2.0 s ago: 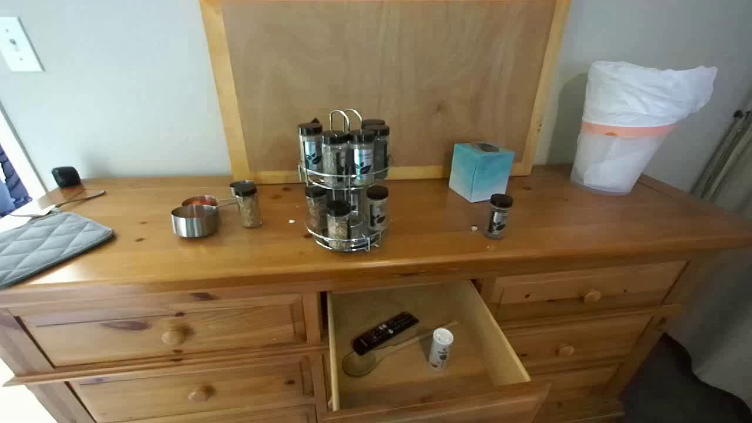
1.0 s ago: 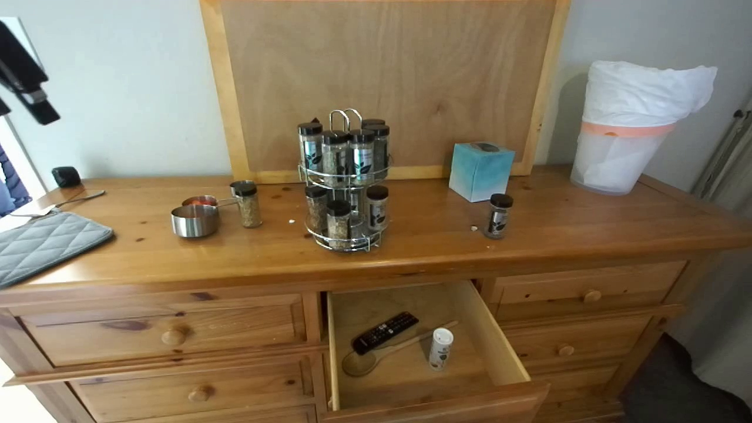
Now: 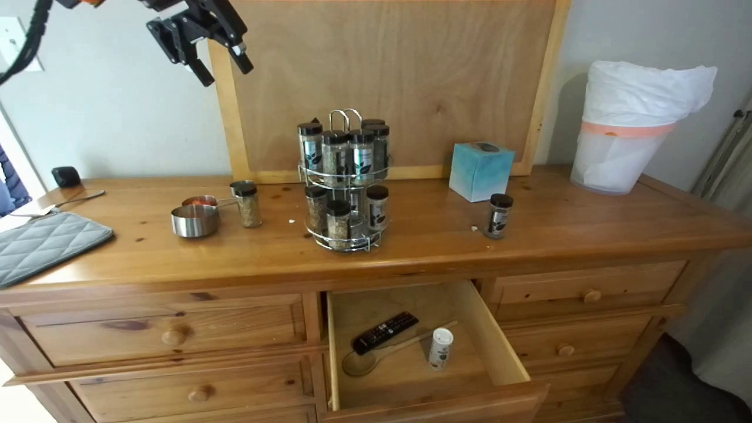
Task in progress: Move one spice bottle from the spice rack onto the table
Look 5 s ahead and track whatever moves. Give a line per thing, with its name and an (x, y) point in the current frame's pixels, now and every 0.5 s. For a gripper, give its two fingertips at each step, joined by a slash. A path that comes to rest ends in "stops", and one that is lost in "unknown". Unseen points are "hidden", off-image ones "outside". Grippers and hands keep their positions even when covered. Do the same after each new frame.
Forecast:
black-capped spice bottle: (313, 148) (313, 148) (313, 148) (313, 148) (313, 148) (331, 142) (349, 139) stops
gripper: (249, 70)/(214, 83) (284, 86)/(252, 105) (309, 96)/(277, 118) (309, 95)/(277, 116) (323, 112)/(292, 131) (333, 117)/(302, 135) (343, 101)/(312, 119) (355, 93)/(325, 107) (364, 101)/(336, 106) (369, 117)/(344, 121) (371, 113)/(346, 120)

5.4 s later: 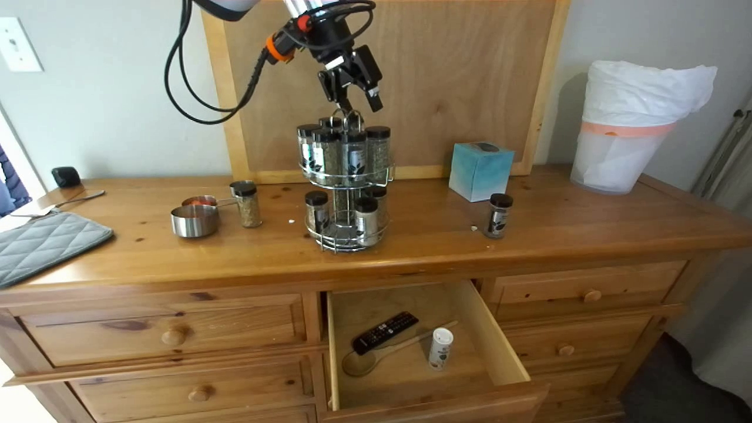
black-capped spice bottle: (351, 139) (358, 140) (358, 140) (358, 140) (358, 140) (358, 140) (359, 140) (360, 139) (361, 137) (362, 130) (363, 112)
gripper: (378, 109)/(354, 117) (382, 111)/(357, 119) (386, 105)/(361, 114) (402, 107)/(375, 116) (391, 104)/(365, 106) (376, 118)/(352, 115) (373, 134)/(351, 130) (371, 141)/(352, 136) (371, 123)/(359, 120) (372, 122)/(360, 119) (371, 99)/(358, 94)

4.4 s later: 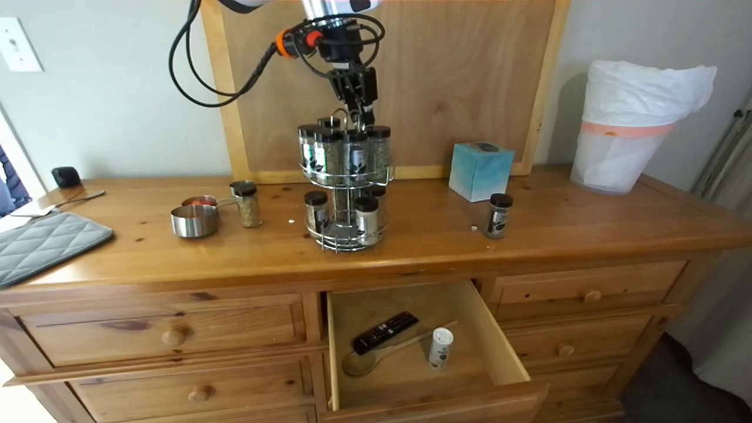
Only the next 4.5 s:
black-capped spice bottle: (362, 134) (364, 116) (357, 96) (305, 118) (280, 145) (265, 171) (268, 185) stops
gripper: (371, 122)/(359, 120) (372, 105)/(359, 101) (362, 80)/(348, 72) (313, 103)/(298, 95) (272, 130)/(255, 123) (271, 161)/(254, 156) (272, 176)/(254, 171) (279, 174)/(250, 165) (277, 154)/(243, 147) (253, 129)/(219, 127)

